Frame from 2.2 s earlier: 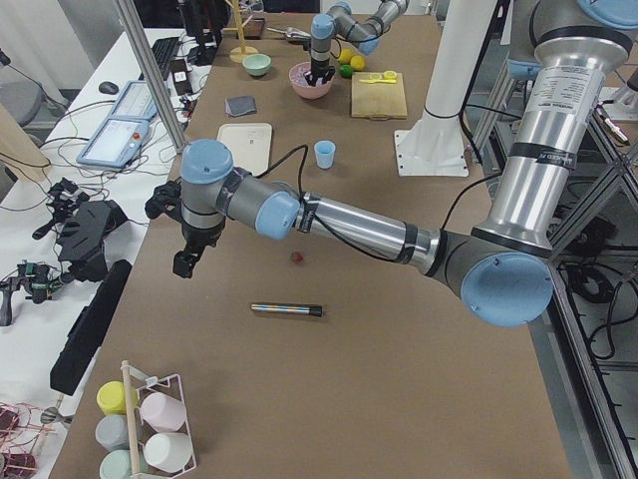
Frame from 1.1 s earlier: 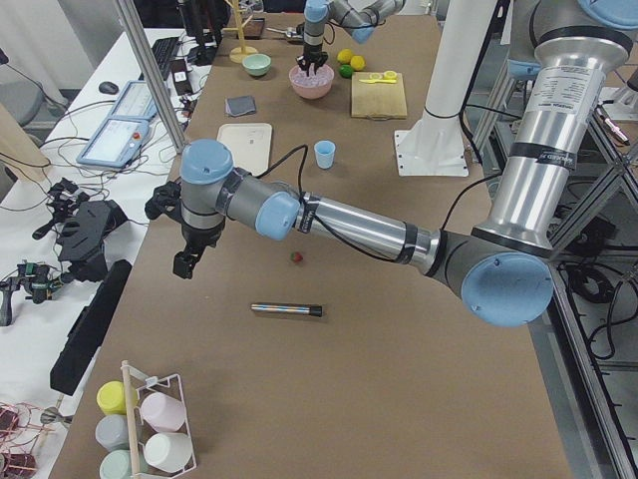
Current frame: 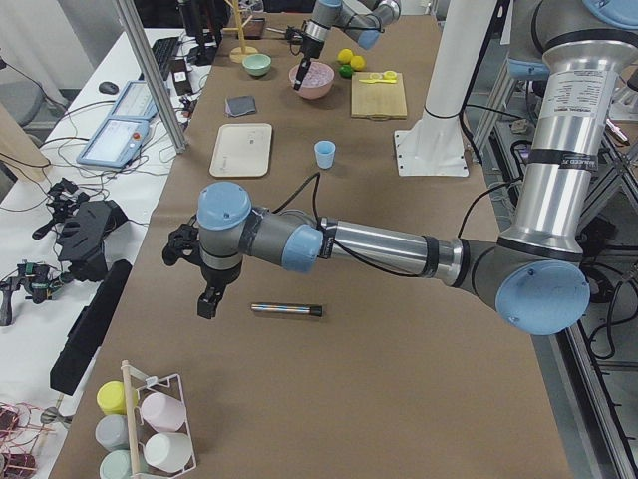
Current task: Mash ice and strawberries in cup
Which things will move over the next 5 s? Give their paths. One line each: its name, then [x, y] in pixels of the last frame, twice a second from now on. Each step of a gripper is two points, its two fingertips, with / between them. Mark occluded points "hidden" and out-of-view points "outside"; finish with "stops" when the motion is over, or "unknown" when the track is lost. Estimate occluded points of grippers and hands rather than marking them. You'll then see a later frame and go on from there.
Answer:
clear ice cube: [296, 88] [308, 109] [318, 130] [323, 144] hidden hidden hidden hidden hidden hidden hidden
robot's left gripper: [211, 314]/[228, 281] [227, 334]/[241, 299] [231, 345]/[244, 310] [230, 348]/[243, 313] [229, 349]/[242, 313] [223, 328]/[241, 295] [234, 299]/[247, 269] [266, 268]/[276, 243] [289, 251]/[296, 229] [290, 257]/[298, 236] [292, 265]/[300, 245]
robot's right gripper: [294, 92]/[296, 90] [311, 115]/[310, 113] [317, 133]/[315, 131] [321, 145]/[320, 142] [325, 149]/[322, 143] [321, 126]/[317, 119] [294, 83]/[294, 77] [284, 57]/[285, 50] [282, 51]/[285, 44] stops

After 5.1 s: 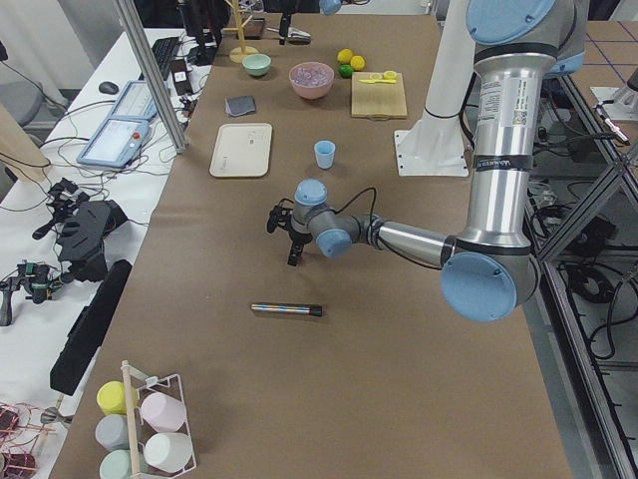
red strawberry: [296, 257] [293, 246] [290, 235] [287, 227] hidden hidden hidden hidden hidden hidden hidden
robot's left gripper: [292, 265]/[300, 245] [294, 263]/[298, 251] [292, 256]/[294, 249] [282, 217]/[285, 209] [291, 162]/[293, 154] [317, 144]/[319, 137] [324, 146]/[326, 140] [322, 152]/[327, 137] [303, 163]/[311, 143] [270, 207]/[279, 187] [270, 269]/[279, 247]

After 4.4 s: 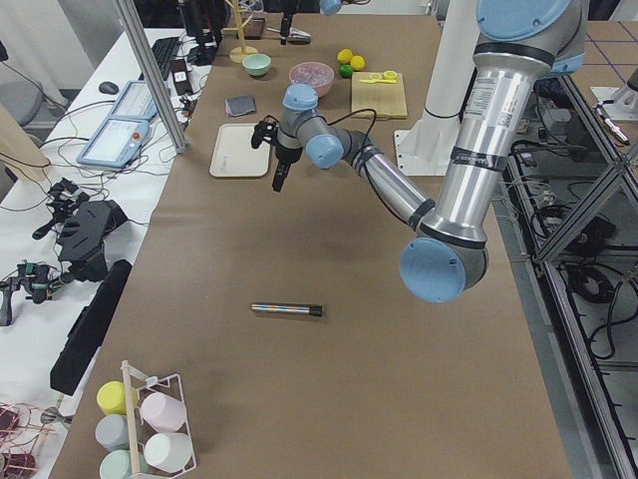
steel muddler with black tip: [287, 309] [287, 309] [287, 309] [287, 309] [287, 309] [287, 309] [287, 309] [287, 309] [284, 305] [280, 299] [268, 281]
robot's left gripper: [276, 193]/[284, 173] [268, 257]/[278, 234] [271, 300]/[279, 276] [265, 321]/[273, 296] [264, 321]/[270, 296] [263, 325]/[270, 299] [264, 322]/[271, 297] [266, 323]/[272, 299] [268, 320]/[271, 308] [266, 309]/[268, 301] [251, 289]/[254, 281]

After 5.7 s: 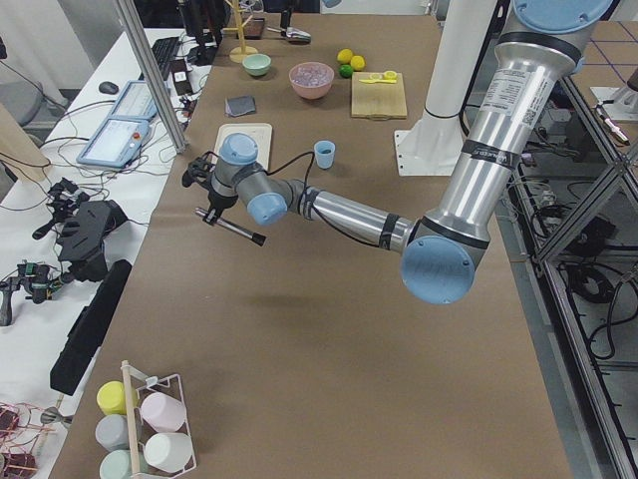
steel muddler with black tip: [231, 227] [252, 193] [272, 160] [293, 126] [305, 116] [312, 111] [310, 113] [321, 112] [332, 112] [327, 114] [322, 117]
robot's left gripper: [211, 225]/[215, 219] [227, 182]/[232, 177] [267, 151]/[273, 147] [280, 117]/[286, 113] [293, 99]/[299, 93] [304, 98]/[310, 92] [299, 102]/[304, 97] [316, 102]/[321, 98] [322, 102]/[327, 97] [317, 100]/[321, 96] [309, 102]/[313, 98]
robot's right gripper: [283, 40]/[287, 31] [287, 18]/[291, 8] [300, 7]/outside [308, 7]/outside stops

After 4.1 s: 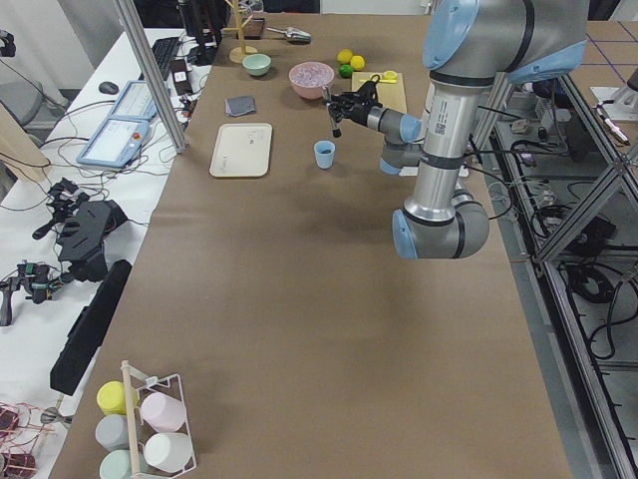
steel muddler with black tip: [332, 112] [326, 115] [320, 118] [316, 121] [317, 126] [318, 130] [316, 127] [312, 117] [310, 114] [308, 123] [308, 124]
robot's left gripper: [322, 102]/[326, 97] [315, 100]/[319, 95] [308, 104]/[312, 100] [307, 111]/[311, 106] [308, 114]/[312, 109] [309, 122]/[313, 118] [309, 119]/[313, 114] [304, 100]/[308, 96] [301, 101]/[306, 97] [301, 113]/[305, 109] [301, 118]/[305, 114]

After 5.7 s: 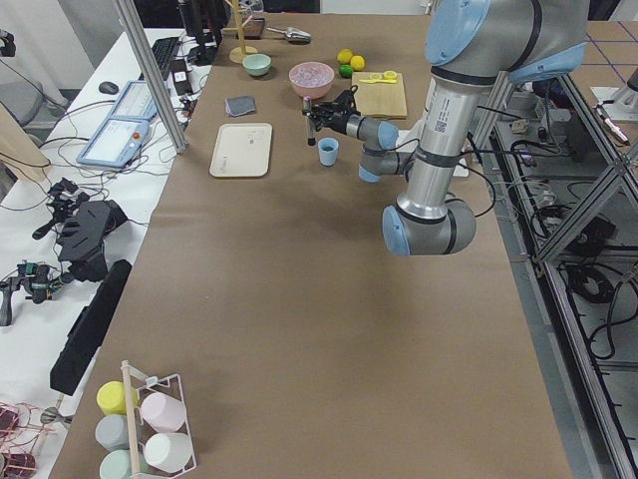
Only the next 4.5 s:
steel muddler with black tip: [309, 121] [314, 119] [317, 122] [321, 126] [323, 127] [314, 115] [292, 135] [259, 183] [242, 235] [255, 277]
robot's left gripper: [302, 112]/[306, 108] [306, 110]/[311, 105] [315, 112]/[319, 108] [318, 116]/[322, 112] [317, 120]/[321, 116] [313, 104]/[318, 99] [283, 107]/[288, 103] [234, 167]/[240, 161] [217, 233]/[221, 226] [242, 291]/[244, 282]

